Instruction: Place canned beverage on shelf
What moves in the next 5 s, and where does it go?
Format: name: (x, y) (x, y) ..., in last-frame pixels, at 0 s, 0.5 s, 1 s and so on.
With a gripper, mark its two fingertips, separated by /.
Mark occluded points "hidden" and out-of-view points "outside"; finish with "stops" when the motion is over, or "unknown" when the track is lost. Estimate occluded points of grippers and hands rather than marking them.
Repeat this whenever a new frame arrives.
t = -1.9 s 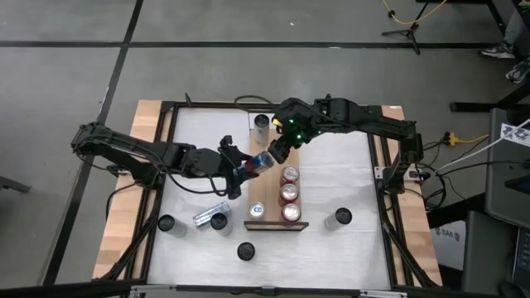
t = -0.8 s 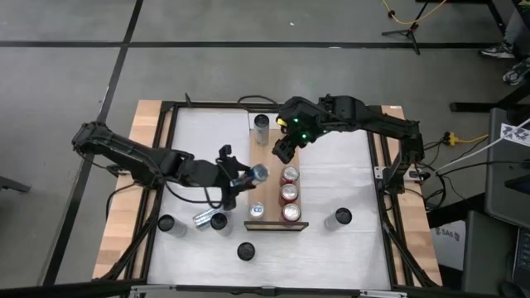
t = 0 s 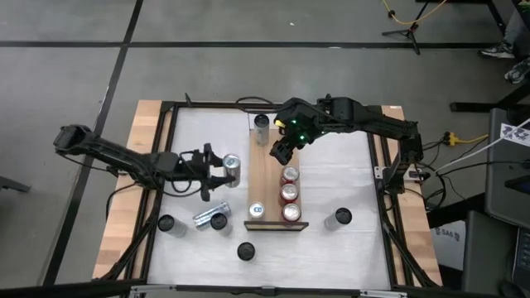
blue and silver can: (232, 171) (243, 177) (252, 183) (259, 187) stops
robot's left gripper: (235, 164)/(235, 176) (247, 171)/(247, 183) (254, 178)/(253, 189) (263, 183)/(263, 194) stops
robot's right gripper: (271, 153)/(280, 143) (262, 160)/(272, 150) (262, 163)/(271, 153) (262, 164)/(271, 153) (270, 166)/(279, 155) (272, 167)/(282, 154) (270, 174)/(279, 160) (270, 169)/(278, 155) (269, 171)/(278, 157) (268, 176)/(276, 162) (267, 179)/(274, 165)

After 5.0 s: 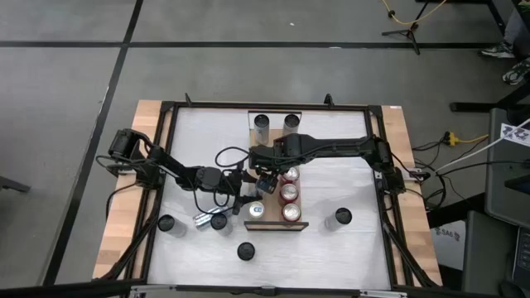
robot's left gripper: (264, 182)/(263, 196) (264, 182)/(263, 197) (266, 182)/(265, 196) (266, 182)/(265, 197) (266, 182)/(264, 197) (265, 179)/(263, 194) (265, 177)/(263, 192) (263, 173)/(262, 189) (259, 166)/(259, 183) stops
robot's right gripper: (267, 179)/(274, 165) (266, 179)/(274, 165) (267, 179)/(274, 165) (267, 180)/(274, 165) (267, 180)/(274, 165) (267, 179)/(274, 165) (267, 181)/(274, 167) (266, 184)/(273, 169) (264, 186)/(271, 171) stops

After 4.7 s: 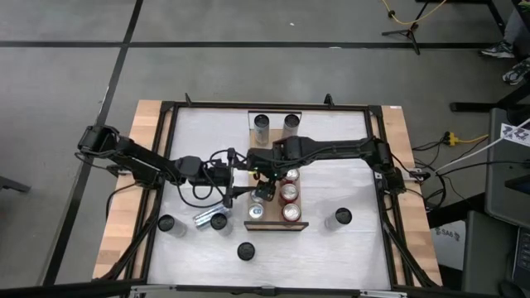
robot's left gripper: (258, 168)/(258, 184) (257, 170)/(256, 187) (254, 171)/(252, 190) (246, 170)/(244, 187) (231, 189)/(225, 204) (230, 191)/(224, 206) (229, 194)/(222, 209) (234, 199)/(223, 222) (233, 206)/(222, 228) (223, 202)/(216, 226) (225, 209)/(218, 233)
robot's right gripper: (262, 190)/(268, 176) (263, 188)/(269, 173) (269, 184)/(275, 169) (286, 179)/(292, 163) (303, 173)/(307, 155) (309, 183)/(311, 164) stops

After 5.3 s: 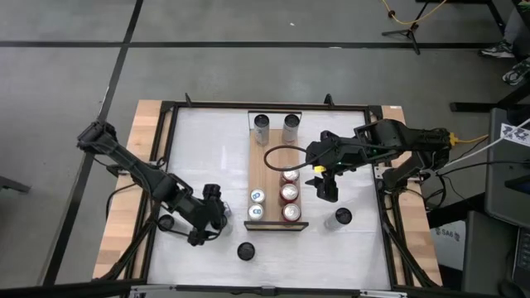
gray can with black lid: (221, 224) (221, 224) (221, 224) (221, 224) (221, 224) (224, 221) (222, 193) hidden hidden hidden hidden
robot's left gripper: (225, 210)/(218, 234) (225, 210)/(218, 234) (226, 211)/(220, 234) (226, 216)/(222, 232) (228, 220)/(225, 234) (226, 209)/(225, 224) (222, 172)/(229, 184) (235, 143)/(243, 155) (256, 140)/(260, 152) (260, 138)/(265, 150) (260, 138)/(264, 150)

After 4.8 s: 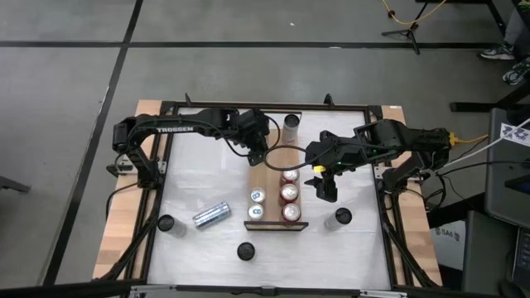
robot's left gripper: (260, 138)/(265, 150) (260, 138)/(264, 150) (260, 138)/(265, 150) (261, 140)/(266, 152) (261, 140)/(266, 152) (260, 139)/(266, 154) (261, 127)/(267, 143) (245, 143)/(248, 160) (255, 160)/(257, 171) (258, 159)/(260, 166) (259, 150)/(261, 155)

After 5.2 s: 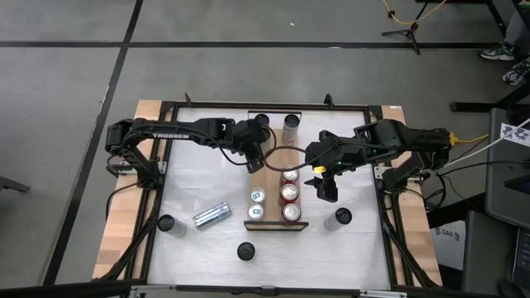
robot's left gripper: (260, 148)/(262, 152) (262, 154)/(263, 158) (251, 154)/(252, 159) (239, 156)/(239, 161) stops
robot's right gripper: (305, 183)/(306, 163) (305, 183)/(306, 163) (305, 184)/(306, 165) (310, 197)/(311, 179) (328, 216)/(328, 196) (345, 222)/(347, 204) (343, 223)/(345, 205) (342, 224)/(344, 207) (339, 226)/(342, 208) (336, 227)/(339, 211) (333, 223)/(341, 211)

